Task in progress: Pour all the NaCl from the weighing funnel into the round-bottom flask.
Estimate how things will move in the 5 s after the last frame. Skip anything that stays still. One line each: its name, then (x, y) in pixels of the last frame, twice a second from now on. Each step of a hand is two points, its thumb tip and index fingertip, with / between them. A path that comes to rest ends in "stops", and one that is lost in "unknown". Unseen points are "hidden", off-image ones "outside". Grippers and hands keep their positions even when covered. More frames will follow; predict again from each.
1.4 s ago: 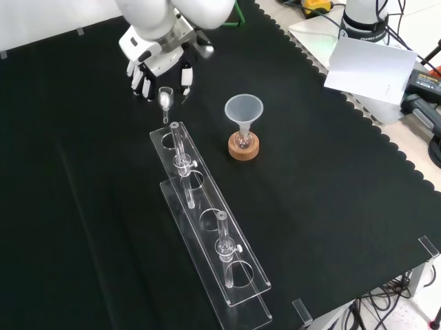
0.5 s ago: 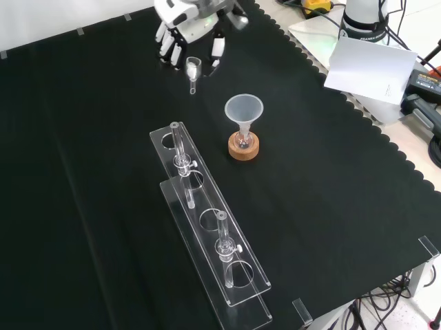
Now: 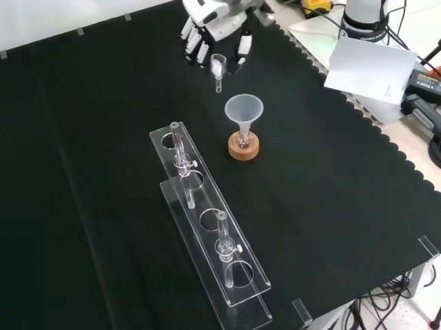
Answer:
glass weighing funnel: (218, 71) (227, 73) (235, 75) (241, 76) (242, 75) (242, 75) (244, 76) (246, 78) (247, 79) (244, 77) (242, 76)
five-fingered robot hand: (232, 69)/(205, 66) (241, 71)/(214, 69) (250, 73)/(223, 71) (255, 74)/(229, 73) (255, 73)/(230, 72) (256, 72)/(231, 73) (258, 73)/(232, 74) (260, 74)/(234, 75) (261, 74)/(236, 76) (257, 72)/(233, 74) (255, 71)/(230, 72)

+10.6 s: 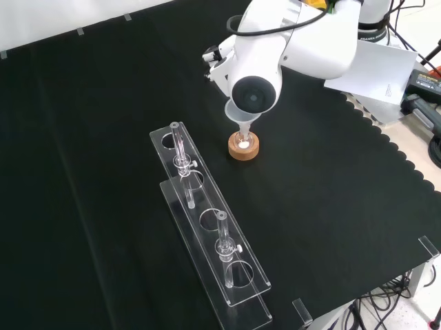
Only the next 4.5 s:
glass weighing funnel: hidden hidden hidden hidden hidden hidden hidden (236, 72) (234, 67) (232, 63)
five-fingered robot hand: (252, 74)/(229, 77) (253, 75)/(230, 78) (254, 76)/(230, 78) (253, 75)/(230, 78) (253, 73)/(229, 76) (252, 71)/(228, 74) (251, 69)/(227, 71) (250, 67)/(226, 69) (248, 62)/(223, 64) (247, 57)/(220, 59)

